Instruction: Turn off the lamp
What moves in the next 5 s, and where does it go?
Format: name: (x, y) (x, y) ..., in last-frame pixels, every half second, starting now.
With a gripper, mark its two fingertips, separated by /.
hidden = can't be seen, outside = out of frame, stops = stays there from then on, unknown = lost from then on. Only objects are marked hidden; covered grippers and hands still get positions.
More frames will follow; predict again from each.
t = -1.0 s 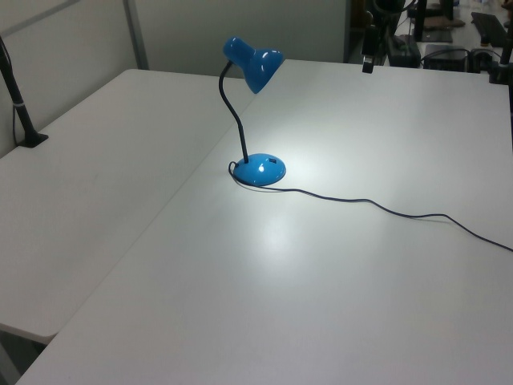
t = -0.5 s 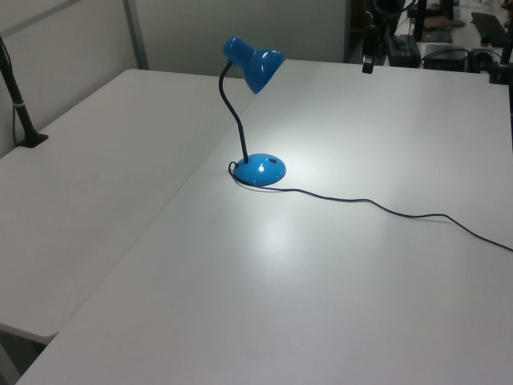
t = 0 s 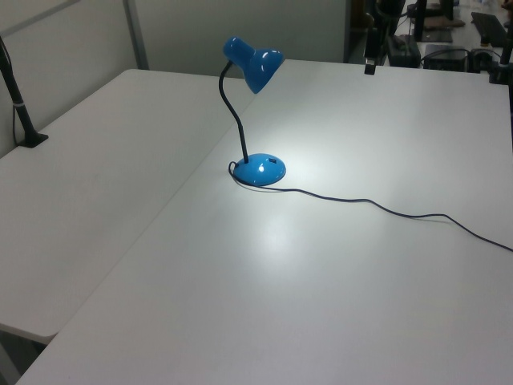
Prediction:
gripper: (377, 57)/(369, 73) (360, 75)/(359, 82) (333, 101)/(333, 101) (307, 127)/(307, 127) (285, 149)/(285, 149) (276, 154)/(276, 154) (276, 159)/(276, 159) (276, 162)/(276, 162) (284, 147)/(284, 148) (333, 115)/(328, 130) (388, 52)/(382, 68)

